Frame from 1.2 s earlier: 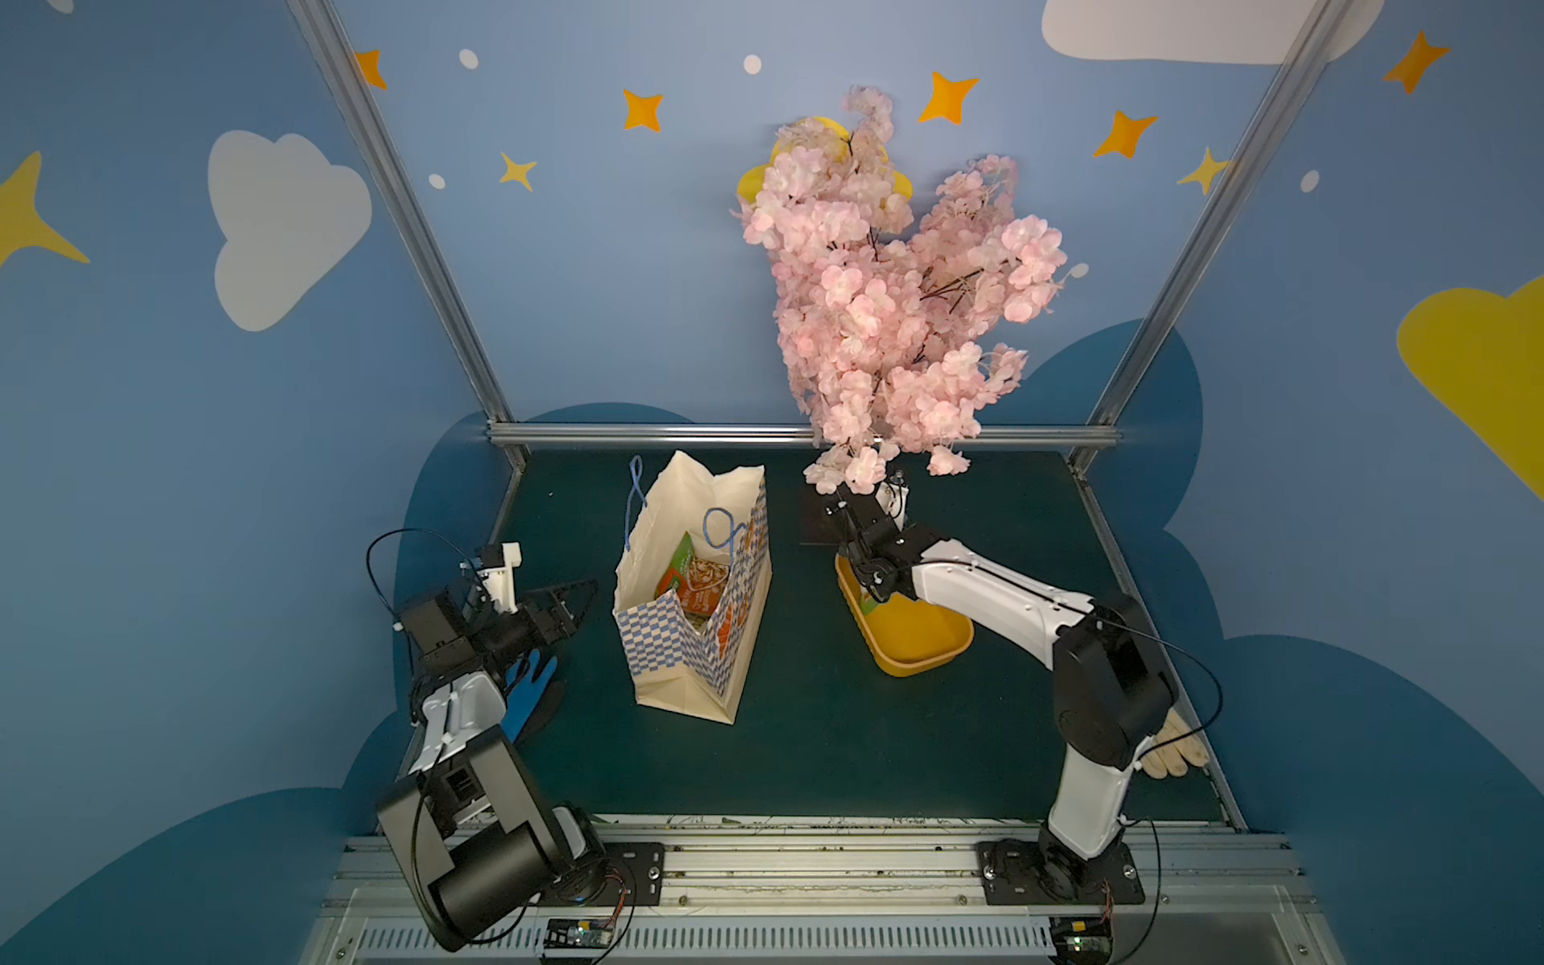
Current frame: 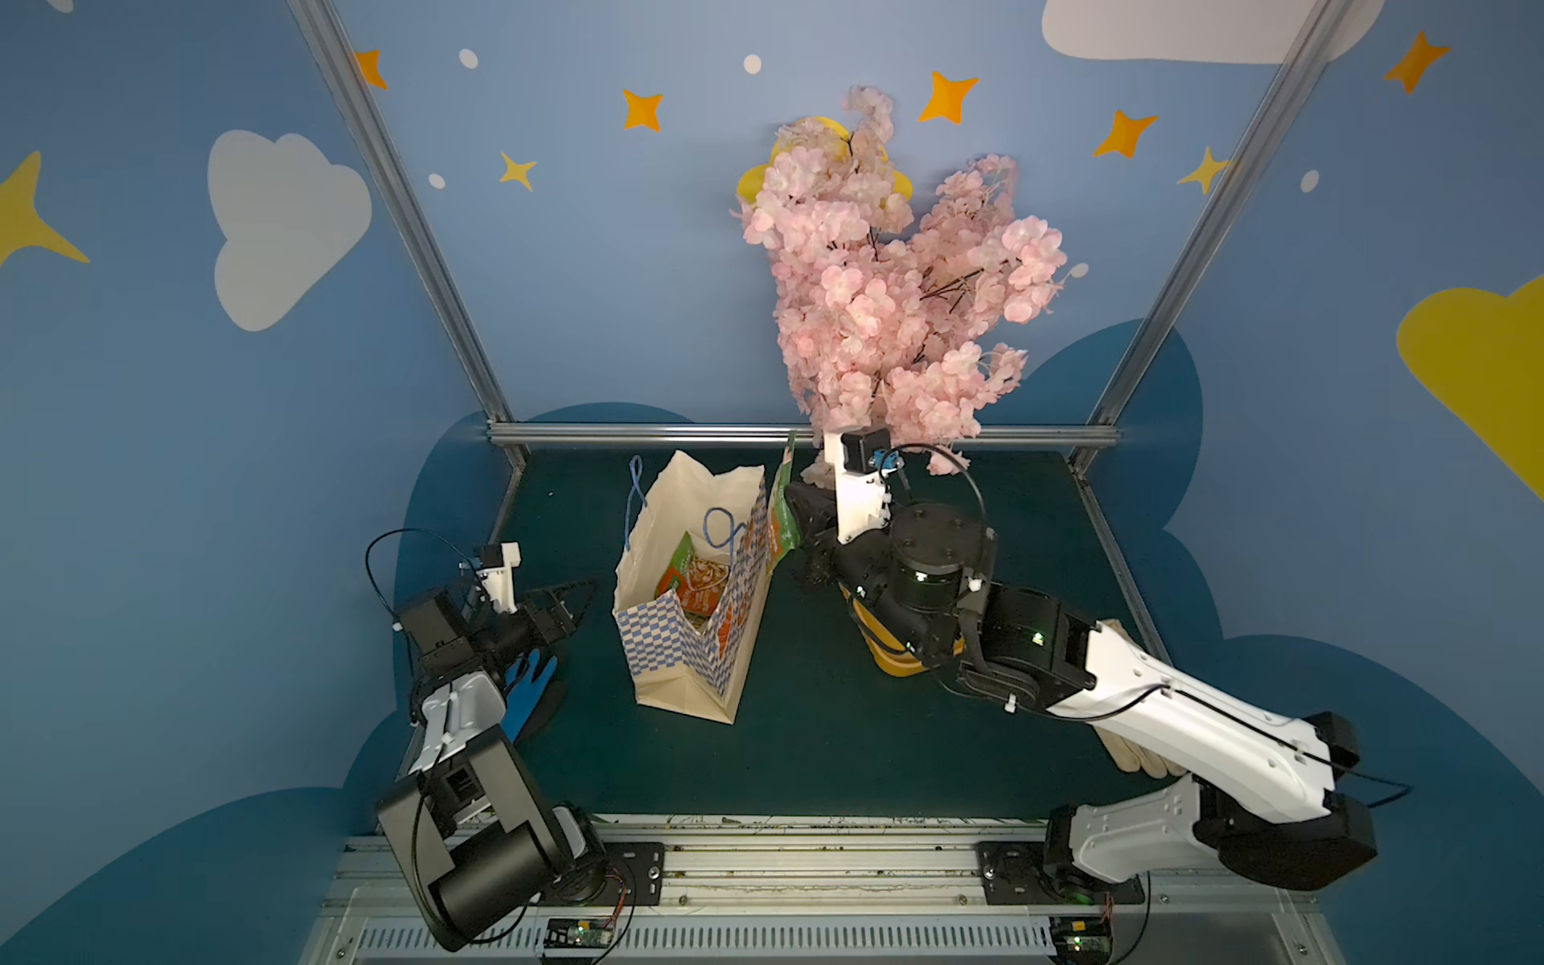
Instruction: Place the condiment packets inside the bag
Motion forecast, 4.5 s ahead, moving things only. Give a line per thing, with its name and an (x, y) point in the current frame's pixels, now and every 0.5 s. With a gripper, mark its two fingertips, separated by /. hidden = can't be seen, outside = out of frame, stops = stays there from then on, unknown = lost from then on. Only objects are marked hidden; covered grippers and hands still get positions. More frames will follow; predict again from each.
green condiment packet: (784, 504) (701, 468) (651, 446) hidden (685, 575) (691, 577) (696, 579) hidden hidden hidden
left gripper: (598, 579)/(586, 606) (598, 579)/(586, 606) (598, 579)/(586, 606) (597, 579)/(586, 606) (605, 583)/(596, 610) (627, 592)/(620, 621) (649, 601)/(644, 632) (654, 606)/(650, 635) stops
right gripper: (787, 524)/(789, 511) (702, 495)/(704, 483) (653, 502)/(650, 474) (692, 544)/(677, 491) (784, 566)/(768, 516) (881, 601)/(873, 562) (977, 635)/(978, 608) (994, 633)/(996, 609) (992, 623)/(993, 599) (989, 613)/(989, 589)

